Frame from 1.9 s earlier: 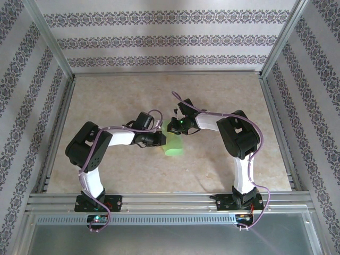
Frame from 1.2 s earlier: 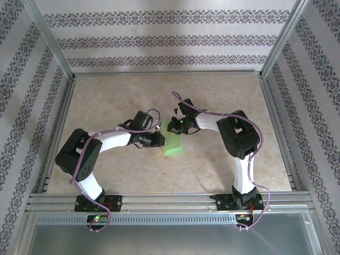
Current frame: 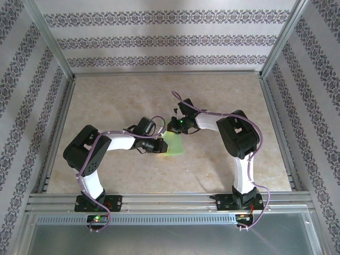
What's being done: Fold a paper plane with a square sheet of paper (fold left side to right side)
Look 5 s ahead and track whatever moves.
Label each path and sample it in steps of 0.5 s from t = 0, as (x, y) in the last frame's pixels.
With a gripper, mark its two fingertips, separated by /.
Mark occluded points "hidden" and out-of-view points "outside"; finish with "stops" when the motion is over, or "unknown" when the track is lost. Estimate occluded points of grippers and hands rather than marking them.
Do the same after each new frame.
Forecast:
robot's left gripper: (166, 152)/(168, 152) (165, 158)/(166, 158) (164, 133)/(165, 133) (164, 138)/(165, 138) (164, 139)/(165, 138) (166, 138)/(167, 138) (167, 138)/(168, 137) (169, 133)/(170, 133) (168, 135)/(170, 134) (169, 132)/(170, 132) (165, 124)/(167, 124)
robot's right gripper: (168, 131)/(169, 131) (168, 131)/(169, 131) (168, 131)/(168, 131) (168, 131)/(168, 131) (166, 127)/(169, 129) (173, 139)/(173, 139) (172, 144)/(173, 144) stops

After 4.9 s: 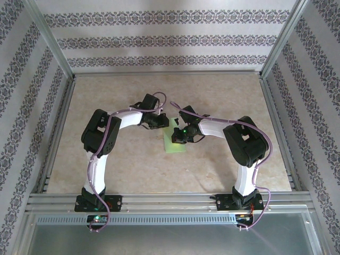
robot's left gripper: (166, 126)/(168, 125) (164, 120)/(165, 120) (160, 115)/(162, 115) (153, 118)/(154, 118) (164, 133)/(165, 132) stops
robot's right gripper: (173, 143)/(174, 143) (173, 142)/(173, 142) (173, 143)/(173, 143) (169, 139)/(171, 140) (183, 125)/(188, 127) (190, 140)/(195, 142) (186, 143)/(190, 145) (180, 148)/(185, 150) (179, 149)/(184, 151) (177, 145)/(182, 147) (176, 140)/(181, 142)

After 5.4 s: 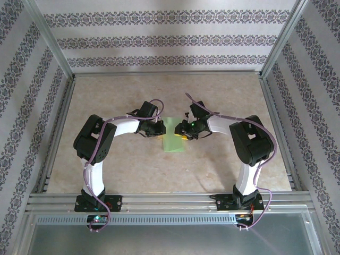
robot's left gripper: (164, 133)/(165, 133) (164, 133)/(165, 133) (159, 126)/(166, 126) (171, 145)/(180, 155) (177, 141)/(185, 152) (178, 145)/(179, 147) (179, 146)/(179, 146) (177, 144)/(177, 144) (177, 144)/(177, 144) (176, 142)/(176, 142) (172, 140)/(172, 141)
robot's right gripper: (175, 134)/(180, 137) (178, 132)/(179, 133) (178, 132)/(178, 132) (178, 132)/(178, 133) (178, 132)/(178, 133) (178, 132)/(178, 132) (182, 121)/(187, 125) (197, 133)/(197, 133) (182, 151)/(183, 151) stops

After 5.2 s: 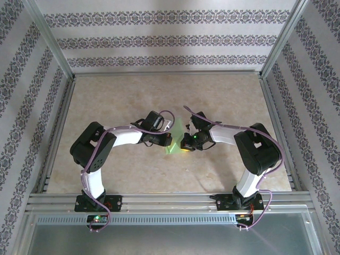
robot's right gripper: (181, 149)/(182, 149) (182, 149)/(182, 149) (182, 149)/(182, 149) (182, 149)/(182, 149) (182, 149)/(182, 149) (182, 149)/(182, 149) (179, 140)/(180, 140) (173, 137)/(173, 137) (173, 137)/(173, 138) stops

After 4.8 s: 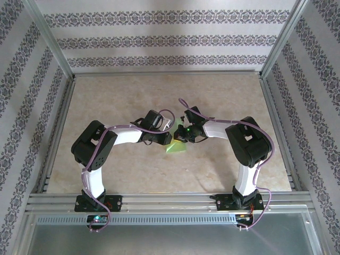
robot's left gripper: (169, 139)/(171, 140) (165, 132)/(168, 133) (168, 150)/(169, 150) (170, 147)/(171, 148) (170, 149)/(171, 149) stops

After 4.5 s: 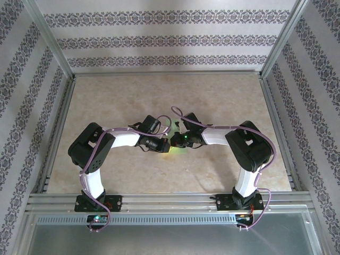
robot's left gripper: (169, 151)/(169, 151) (169, 151)/(169, 151) (169, 151)/(169, 151) (169, 151)/(169, 151) (169, 151)/(170, 151) (170, 150)/(170, 150) (175, 144)/(175, 145) (175, 147)/(175, 147) (174, 148)/(174, 148) (169, 153)/(169, 153) (166, 155)/(166, 155)
robot's right gripper: (171, 145)/(171, 145) (173, 143)/(173, 143) (182, 136)/(182, 136) (186, 131)/(186, 131) (176, 138)/(176, 138) stops

